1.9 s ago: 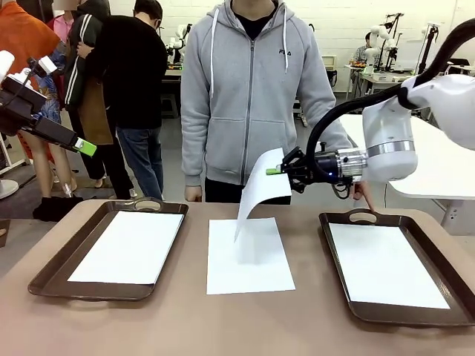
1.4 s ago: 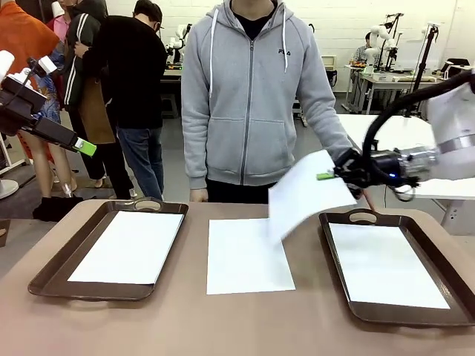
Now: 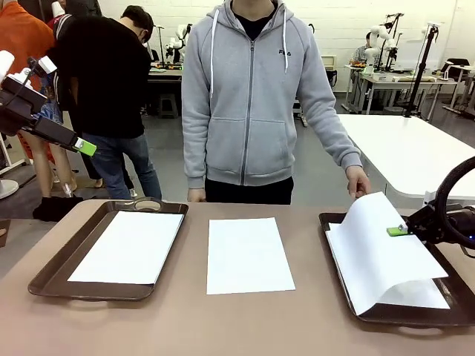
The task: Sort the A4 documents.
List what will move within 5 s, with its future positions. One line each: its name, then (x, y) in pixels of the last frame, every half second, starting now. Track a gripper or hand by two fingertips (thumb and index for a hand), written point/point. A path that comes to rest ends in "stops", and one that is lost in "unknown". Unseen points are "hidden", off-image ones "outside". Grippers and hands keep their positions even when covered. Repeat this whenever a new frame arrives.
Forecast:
white A4 sheet: (379, 254) (384, 258) (385, 261) (389, 263) (390, 264) (392, 266) (393, 269) stops
hand on the right: (358, 197)/(375, 210) (358, 197)/(375, 209) (358, 197)/(376, 210) (359, 197)/(377, 210) (360, 197)/(378, 210) (361, 198)/(379, 211) (338, 182)/(341, 188) (308, 185)/(305, 189) (297, 196)/(299, 201) (296, 198)/(299, 203) (295, 200)/(298, 205)
robot's right gripper: (389, 234)/(389, 234) (400, 246)/(400, 245) (399, 248)/(399, 248) (402, 252)/(402, 251) (405, 255)/(401, 250) (415, 256)/(402, 242) (440, 264)/(418, 241) stops

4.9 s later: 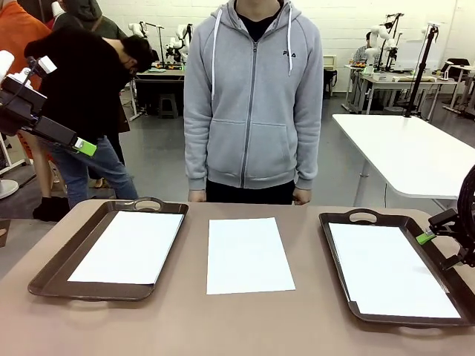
white A4 sheet: (247, 255) (247, 255) (247, 255) (247, 255) (247, 255) (247, 255) (247, 255) (247, 255) (247, 255) (246, 249) (253, 213)
hand on the left: (204, 201)/(200, 205) (204, 201)/(200, 205) (204, 201)/(200, 205) (204, 201)/(200, 205) (204, 201)/(200, 205) (204, 201)/(200, 205) (205, 201)/(200, 205) (210, 198)/(208, 203) (221, 214)/(208, 217) (223, 216)/(210, 218) (226, 189)/(218, 192)
hand on the right: (295, 200)/(298, 205) (295, 201)/(299, 205) (295, 201)/(299, 205) (295, 201)/(299, 205) (295, 201)/(299, 205) (295, 200)/(299, 205) (295, 200)/(299, 205) (294, 199)/(297, 204) (286, 201)/(286, 212) (285, 199)/(281, 215) (282, 189)/(284, 198)
robot's right gripper: (442, 266)/(419, 242) (442, 266)/(419, 242) (428, 248)/(407, 228) (408, 186)/(389, 180) (385, 154)/(371, 154) (373, 144)/(363, 146) stops

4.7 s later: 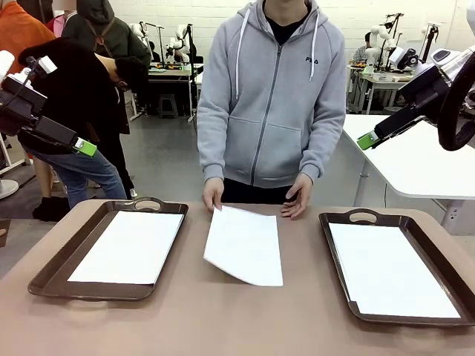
white A4 sheet: (245, 245) (258, 191) (253, 177) (248, 163) (248, 158) (246, 159) (245, 160) (245, 160) (235, 155) stops
hand on the left: (220, 209)/(213, 211) (229, 175)/(222, 179) (232, 167)/(224, 172) (228, 161)/(223, 165) (225, 158)/(225, 164) (225, 159)/(222, 164) (225, 159)/(219, 165) (224, 159)/(217, 163) (215, 156)/(208, 160) stops
hand on the right: (287, 197)/(282, 213) (278, 184)/(286, 188) (280, 171)/(289, 175) (275, 160)/(283, 166) (292, 164)/(301, 174) (338, 189)/(356, 203) (375, 208)/(399, 226) (376, 205)/(398, 221) (373, 199)/(392, 212) (370, 199)/(389, 213) (368, 199)/(385, 213)
robot's right gripper: (371, 145)/(360, 146) (371, 145)/(360, 146) (371, 145)/(360, 146) (371, 145)/(360, 146) (371, 145)/(360, 146) (371, 145)/(360, 146) (371, 145)/(360, 146) (371, 145)/(360, 146) (371, 145)/(360, 146) (364, 154)/(351, 149) (322, 167)/(309, 149)

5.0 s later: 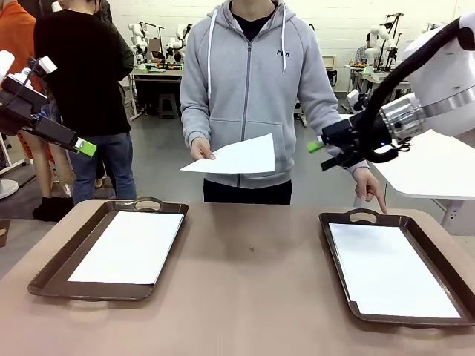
white A4 sheet: (236, 158) (239, 158) (240, 159) (240, 159) (240, 159) (240, 161) (240, 163) (239, 164) (245, 168) (254, 171) (251, 172)
hand on the left: (215, 158)/(206, 162) (216, 159)/(208, 162) (217, 159)/(209, 162) (217, 159)/(209, 162) (217, 159)/(209, 162) (216, 159)/(208, 163) (216, 158)/(208, 164) (215, 158)/(207, 165) (208, 171)/(204, 178) (201, 199)/(197, 204) (200, 201)/(196, 205)
robot's right gripper: (322, 167)/(309, 149) (293, 161)/(285, 136) (273, 167)/(265, 141) (270, 170)/(262, 143) (264, 164)/(260, 139) (261, 158)/(259, 145) (260, 154)/(260, 150) (261, 154)/(261, 153) stops

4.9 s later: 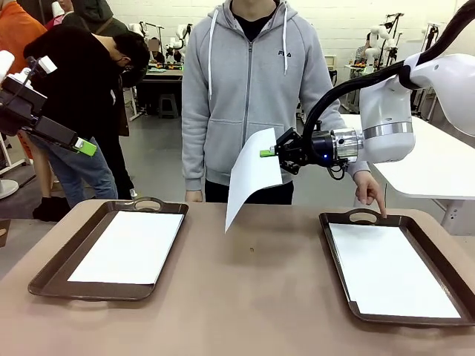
white A4 sheet: (251, 172) (252, 172) (259, 181) (318, 194) (369, 219) (381, 240) (390, 252) (405, 266) (404, 270) (399, 266) (395, 263)
robot's right gripper: (261, 155)/(261, 154) (261, 155)/(261, 154) (269, 162)/(269, 162) (330, 171)/(330, 171) (375, 193)/(375, 192) (391, 214)/(391, 213) (397, 231)/(397, 231) (421, 248)/(421, 247) (416, 247)/(416, 246) (415, 251)/(415, 250) (412, 247)/(412, 246)

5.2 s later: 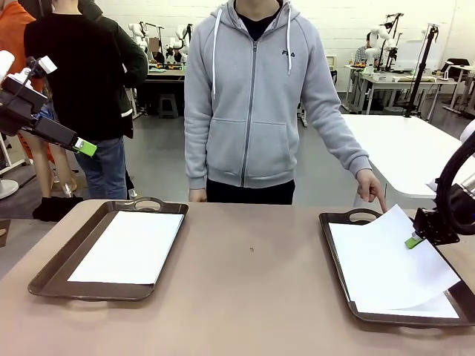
hand on the left: (205, 200)/(200, 205) (205, 201)/(200, 205) (204, 201)/(200, 206) (201, 200)/(197, 205) (203, 201)/(198, 205) (204, 199)/(199, 204) (208, 199)/(204, 203) (211, 198)/(207, 202) (210, 197)/(206, 201) (209, 196)/(205, 201) (213, 195)/(209, 200)
hand on the right: (370, 200)/(386, 214) (366, 198)/(384, 211) (351, 193)/(368, 205) (309, 174)/(314, 183) (297, 190)/(300, 197) (292, 200)/(296, 205) (298, 201)/(303, 206) (305, 201)/(309, 206) (313, 198)/(322, 203) (323, 203)/(339, 210) (329, 229)/(356, 240)
robot's right gripper: (409, 247)/(409, 247) (415, 247)/(410, 244) (422, 248)/(406, 238) (442, 248)/(414, 232) stops

